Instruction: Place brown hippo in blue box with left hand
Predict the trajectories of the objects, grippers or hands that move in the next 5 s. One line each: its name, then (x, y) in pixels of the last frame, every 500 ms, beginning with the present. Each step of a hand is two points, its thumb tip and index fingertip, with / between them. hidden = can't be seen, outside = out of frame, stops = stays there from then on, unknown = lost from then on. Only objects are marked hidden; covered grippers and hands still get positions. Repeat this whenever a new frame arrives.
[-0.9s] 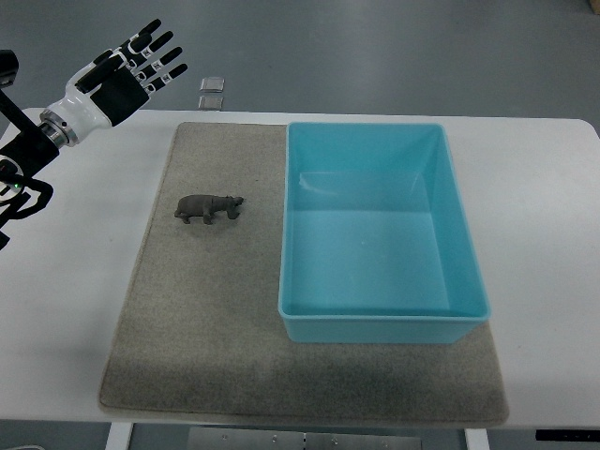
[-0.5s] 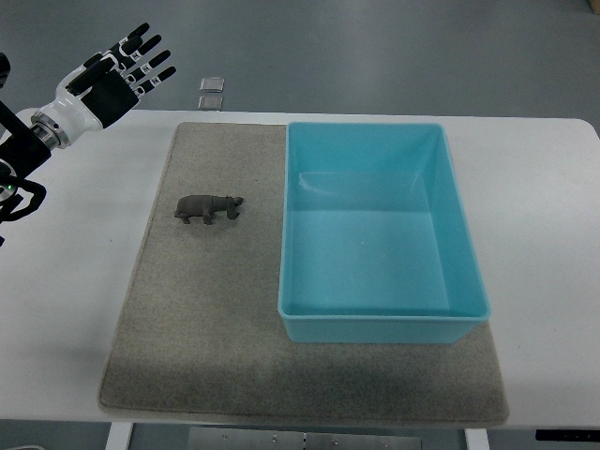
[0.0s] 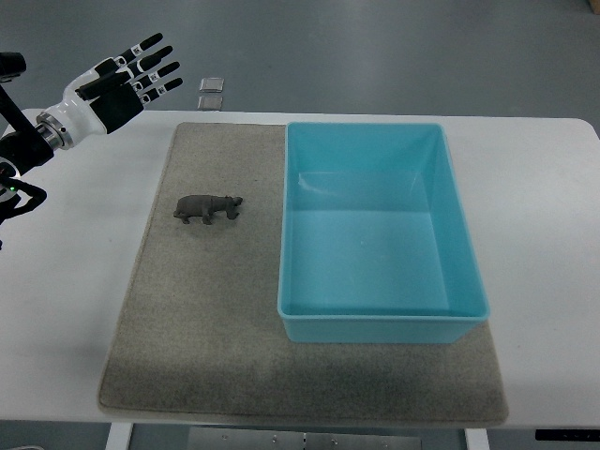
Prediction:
brown toy hippo: (208, 207) (208, 207) (208, 207) (208, 207) (208, 207) (208, 206) (209, 201) (210, 194) (207, 167) (233, 134) (312, 144)
black and white robot hand: (159, 57)/(160, 36) (171, 125)/(181, 77) (182, 186)/(200, 117) (186, 218)/(213, 147) (195, 226)/(226, 158) (196, 224)/(226, 162) (198, 214)/(221, 176) (200, 204)/(217, 185) (198, 177)/(215, 157) (224, 145)/(245, 125) (299, 153)/(326, 136)

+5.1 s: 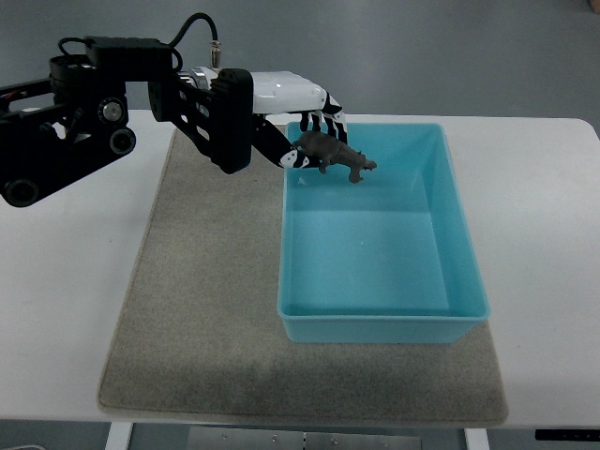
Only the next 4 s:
brown toy hippo: (333, 154) (367, 194) (360, 228) stops
black and white robot hand: (319, 162)/(347, 145) (354, 201)/(380, 186) (341, 220)/(405, 161) (334, 137)/(364, 51) (269, 62)/(265, 13) (213, 61)/(210, 47) (168, 63)/(184, 57) (155, 55)/(171, 50) (155, 54)/(171, 49)

